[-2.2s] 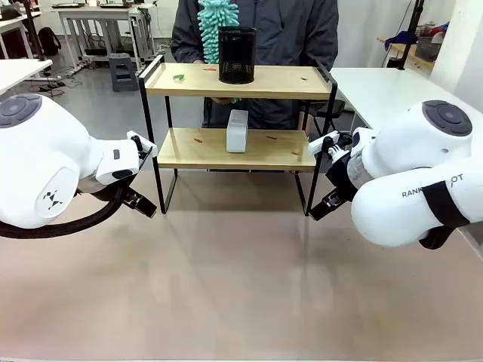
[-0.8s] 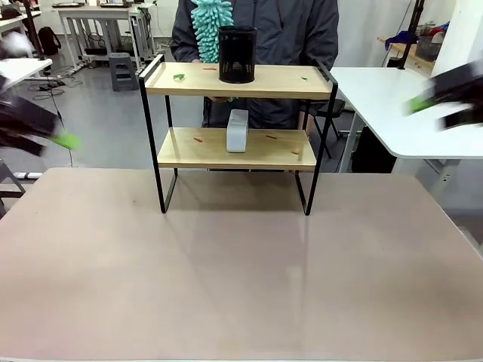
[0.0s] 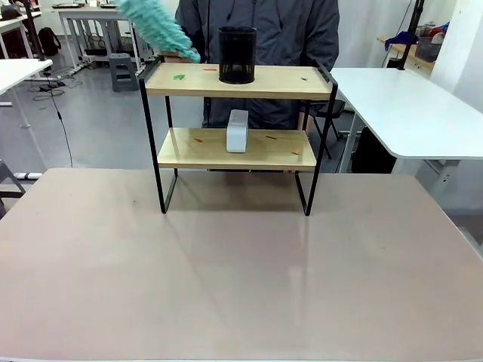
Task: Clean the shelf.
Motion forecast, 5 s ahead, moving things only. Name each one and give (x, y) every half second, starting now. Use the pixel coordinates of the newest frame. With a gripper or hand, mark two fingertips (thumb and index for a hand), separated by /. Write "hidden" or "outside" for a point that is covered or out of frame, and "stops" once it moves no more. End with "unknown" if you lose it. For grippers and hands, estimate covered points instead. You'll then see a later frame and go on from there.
turquoise microfiber duster: (149, 17) (113, 71) (106, 81) (105, 80) (104, 79) (105, 79) (105, 79) (83, 103) (46, 144) (17, 177) (17, 177)
hand on the left: (178, 53)/(189, 60) (156, 57)/(155, 69) (152, 57)/(148, 71) (151, 57)/(148, 71) (151, 57)/(147, 71) (151, 58)/(147, 71) (153, 59)/(149, 72) (159, 80)/(154, 92) (167, 114)/(163, 125) (173, 142)/(169, 152) (173, 142)/(169, 152)
hand on the right: (300, 137)/(303, 148) (300, 137)/(303, 148) (300, 137)/(303, 148) (300, 137)/(303, 148) (299, 137)/(302, 148) (299, 137)/(302, 148) (298, 137)/(301, 148) (294, 137)/(297, 148) (287, 138)/(290, 149) (281, 140)/(284, 151) (260, 135)/(272, 142)
robot's left gripper: outside outside outside (42, 68)/(43, 107) (85, 65)/(86, 104) (92, 71)/(93, 97) (100, 78)/(100, 94) (98, 82)/(98, 87) (11, 115)/(11, 120) outside outside

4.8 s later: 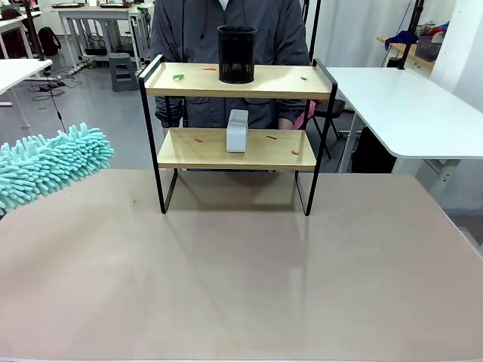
turquoise microfiber duster: (17, 178) (17, 177) (17, 176) (17, 176) (21, 181) (68, 181) (114, 167) (118, 166) (132, 152) (154, 144) (177, 140)
white rectangular box: (237, 131) (237, 131) (244, 114) (253, 19) (251, 5) (247, 9) (260, 3) (279, 2) (285, 2) stops
hand on the left: (174, 143)/(170, 153) (172, 139)/(168, 150) (175, 138)/(171, 149) (175, 140)/(171, 151) (173, 142)/(169, 152) (173, 145)/(169, 155) outside outside (203, 155)/(199, 170) (205, 155)/(202, 170) (207, 155)/(203, 170)
hand on the right: (279, 142)/(282, 152) (232, 125)/(256, 127) (234, 101)/(258, 105) (268, 26)/(244, 23) (262, 8)/(239, 5) (259, 12)/(235, 8) (271, 2)/(247, 0) (290, 1)/(266, 0) (296, 1)/(272, 0) (300, 2)/(274, 0) (297, 5)/(274, 0)
robot's left gripper: outside outside outside outside outside (1, 221)/outside (92, 193)/(87, 192) (86, 195)/(81, 195) (119, 179)/(113, 180) (146, 171)/(141, 171) (165, 169)/(160, 169)

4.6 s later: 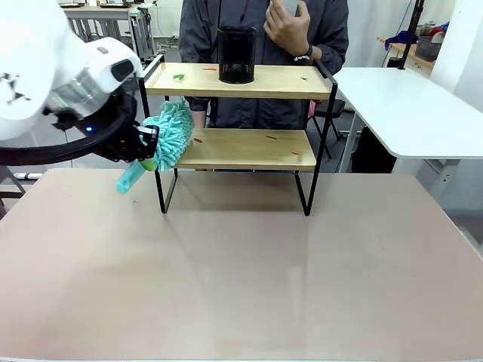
turquoise microfiber duster: (158, 143) (181, 139) (210, 139) (240, 143) (259, 151) (242, 154) (190, 143) (138, 131) (53, 99) (10, 108) (11, 127)
white rectangular box: (288, 3) (284, 5) (284, 5) (284, 5) (283, 4) (281, 4) (283, 4) (285, 4) (284, 6) (275, 14) (253, 78)
red paper scrap: (198, 140) hidden hidden (265, 139) (294, 151) (303, 168) (303, 199) (302, 229) (302, 241) stops
thin red paper scrap: (271, 137) (271, 137) (271, 137) (276, 139) (296, 149) (297, 172) (286, 201) (275, 230) (271, 241) stops
small orange paper scrap: (295, 153) (295, 153) (295, 153) (295, 153) (295, 156) (293, 172) (293, 194) (292, 215) (291, 223) stops
hand on the right: (301, 2)/(275, 0) (296, 5)/(274, 0) (295, 5)/(275, 0) (295, 2)/(275, 0) (293, 2)/(274, 0) (292, 2)/(272, 0) (294, 3)/(274, 0) (296, 3)/(276, 0) (294, 4)/(274, 0) (286, 13)/(266, 10) (257, 69)/(249, 80)
robot's left gripper: (151, 168)/(145, 169) (170, 168)/(165, 168) (210, 163)/(205, 163) (235, 164)/(230, 164) (249, 176)/(244, 174) (211, 177)/(208, 175) (146, 204)/(145, 200) (96, 175)/(96, 171) outside outside outside

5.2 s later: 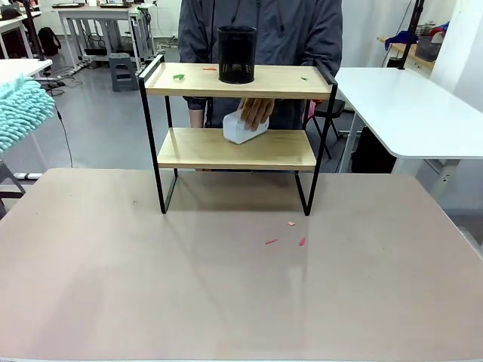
turquoise microfiber duster: (9, 121) (10, 122) (12, 125) (12, 126) (21, 51) (76, 37) (85, 31) (108, 37) (160, 59) (191, 68) (232, 70)
black mesh pen holder: (237, 55) (237, 55) (240, 47) (246, 10) (236, 5) (235, 10) (244, 7) (260, 3) (278, 2) (283, 2) (286, 2)
hand on the left: (205, 156)/(202, 170) (205, 156)/(202, 170) (204, 156)/(201, 170) (197, 156)/(195, 170) (192, 157)/(192, 170) (192, 157)/(190, 168) (196, 156)/(195, 169) (203, 156)/(202, 170) (212, 156)/(210, 170) (216, 156)/(213, 170) (219, 157)/(217, 170)
hand on the right: (241, 106)/(244, 120) (248, 45)/(243, 41) (252, 32)/(249, 42) (254, 8)/(246, 13) (242, 1)/(232, 8) (235, 6)/(229, 17) (245, 3)/(239, 13) (263, 1)/(255, 7) (281, 0)/(270, 6) (287, 0)/(276, 5) (290, 0)/(279, 6)
robot's left gripper: outside outside outside outside outside (78, 56)/(72, 59) (47, 45)/(42, 48) (106, 53)/(100, 56) (152, 81)/(146, 82) (179, 88)/(173, 89) (221, 86)/(216, 86)

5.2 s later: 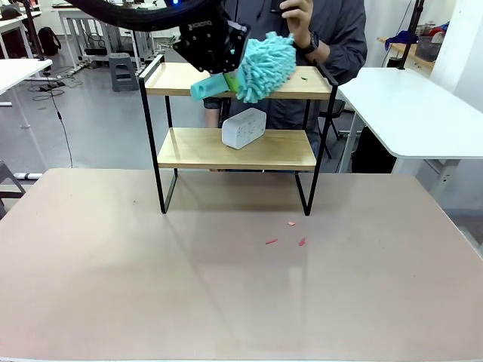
turquoise microfiber duster: (248, 71) (237, 68) (159, 46) (65, 20) (13, 18) (27, 51) (41, 85) (47, 98) (40, 64) (29, 6) (104, 83)
black mesh pen holder: (287, 2) (286, 2) (284, 2) (282, 2) (275, 9) (260, 26) (246, 44) (240, 51) stops
folded green paper scrap: hidden (261, 183) (259, 196) (255, 211) (254, 220) (254, 220) (254, 220) (254, 220) (254, 220) (254, 220) hidden
long orange paper scrap: hidden (307, 103) (300, 143) (291, 193) (286, 222) (286, 222) (286, 222) (286, 222) (286, 222) (286, 222) hidden
small green paper scrap: (304, 78) hidden hidden hidden (296, 233) (296, 233) (296, 233) (296, 233) (296, 233) (296, 233) hidden
hand on the right: (291, 0)/(280, 6) (290, 0)/(279, 7) (288, 0)/(277, 7) (285, 0)/(275, 8) (279, 5)/(270, 15) (268, 19)/(261, 30) (257, 32)/(253, 46) (259, 40)/(255, 53) (282, 84)/(280, 96) (311, 156)/(314, 165) (311, 156)/(314, 165)
robot's left gripper: (237, 89)/(231, 89) (227, 79)/(223, 80) (111, 56)/(111, 59) outside outside (39, 142)/(37, 145) (24, 123)/(22, 126) (26, 126)/(24, 129) (12, 89)/(11, 93) outside (77, 190)/(84, 193)

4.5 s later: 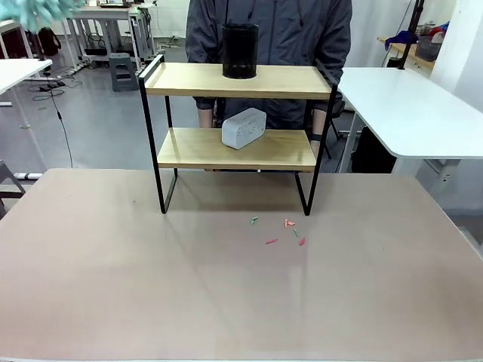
turquoise microfiber duster: (29, 6) (104, 83) (180, 159) (216, 190) (227, 191) (237, 192) (238, 192) (244, 192) (267, 177) (358, 108) (472, 15)
robot's left gripper: outside (77, 190)/(84, 193) (69, 182)/(76, 186) (114, 186)/(119, 190) (123, 176)/(127, 181) (123, 180)/(128, 185) (125, 183)/(130, 188) (129, 184)/(133, 188) (110, 154)/(138, 181) (7, 98)/(45, 131) (43, 100)/(65, 135)
robot's right gripper: outside outside outside (335, 153)/(327, 114) (329, 204)/(330, 163) (330, 211)/(330, 198) (331, 207)/(331, 206) (338, 208)/(338, 201) (343, 202)/(344, 195) (441, 136)/(447, 126) outside

